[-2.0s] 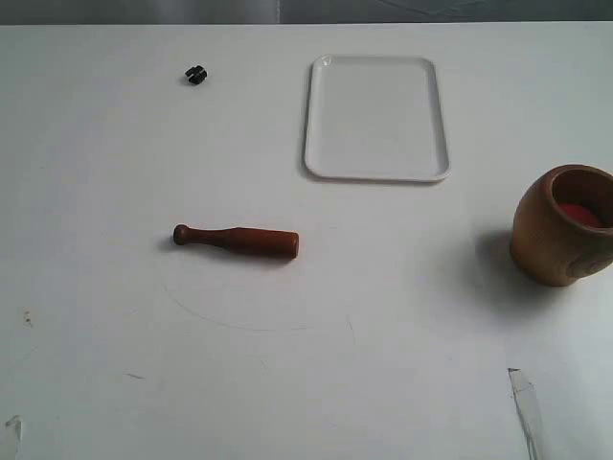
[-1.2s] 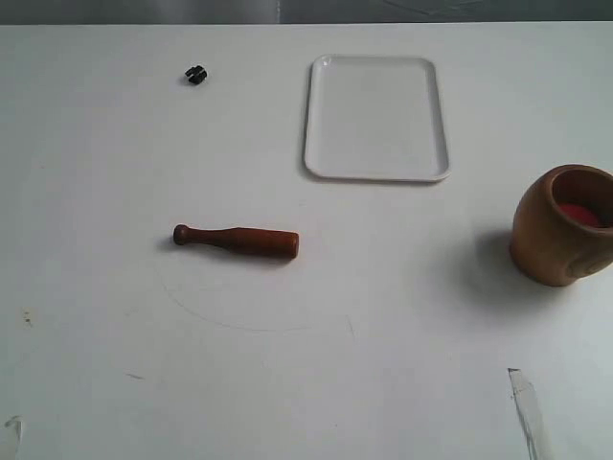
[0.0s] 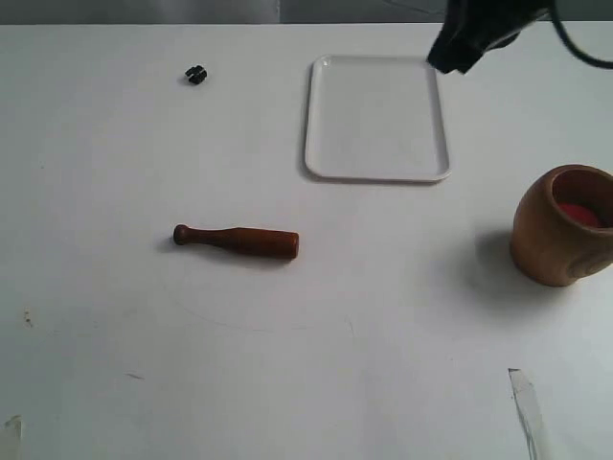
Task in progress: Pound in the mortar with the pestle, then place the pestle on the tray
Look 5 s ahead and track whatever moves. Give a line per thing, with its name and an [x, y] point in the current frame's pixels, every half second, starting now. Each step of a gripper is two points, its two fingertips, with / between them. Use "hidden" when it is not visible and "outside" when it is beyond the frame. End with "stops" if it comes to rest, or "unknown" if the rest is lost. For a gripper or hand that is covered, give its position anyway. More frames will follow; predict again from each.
brown wooden pestle: [239, 241] [239, 241] [239, 241] [239, 241] [239, 241] [239, 241] [240, 232] [227, 202] [209, 155] [254, 86] [541, 130]
robot's right gripper: [443, 61]/[443, 61] [260, 193]/[260, 193] [225, 276]/[223, 194] [204, 258]/[217, 180] [199, 263]/[213, 195] [202, 265]/[212, 210] [200, 242]/[204, 222] [205, 243]/[209, 224] [145, 141]/[151, 122] [130, 1]/outside outside

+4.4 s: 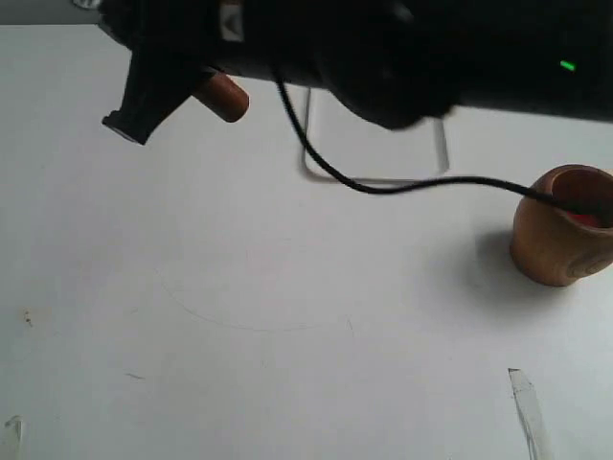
brown wooden pestle: [196, 77] [484, 121] hidden hidden [596, 162] hidden [592, 165] hidden [577, 165] hidden [577, 167]
robot's right gripper: [111, 25]/[127, 0] outside outside outside [586, 120]/[610, 121] outside [596, 99]/outside outside [570, 126]/[594, 123] outside [567, 130]/[591, 127]

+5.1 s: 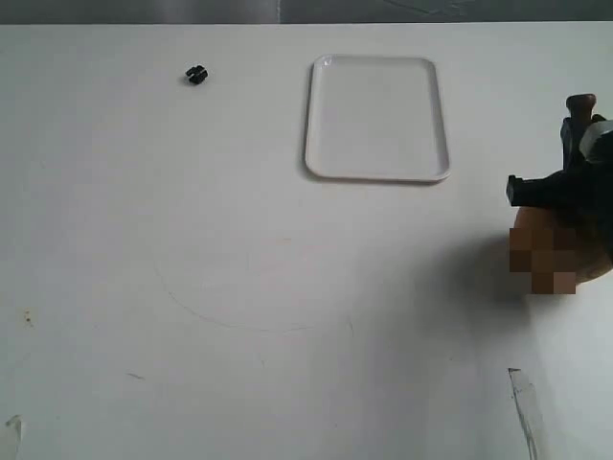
brown wooden pestle: [577, 167] [580, 46] [500, 63] [420, 80] [396, 108] [400, 126] [397, 133] stops
robot's right gripper: [568, 125]/[592, 122] outside outside [369, 32]/[385, 28] [373, 93]/[386, 90] [377, 105]/[391, 102] [357, 90]/[411, 74] outside outside outside [581, 170]/outside

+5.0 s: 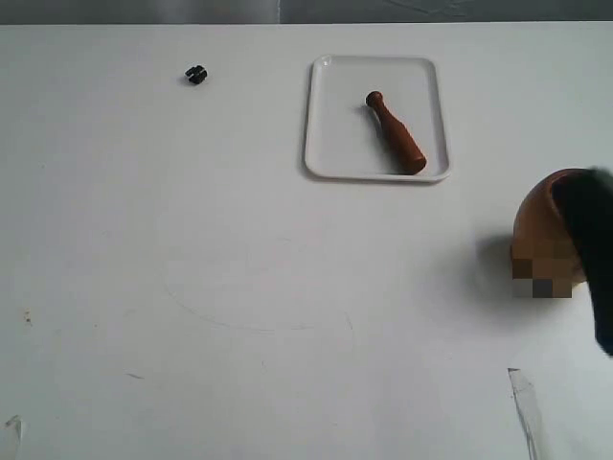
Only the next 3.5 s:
robot's right gripper: [581, 170]/outside [610, 117]/[610, 117] [602, 180]/[602, 180] [609, 249]/[609, 249] outside outside outside outside

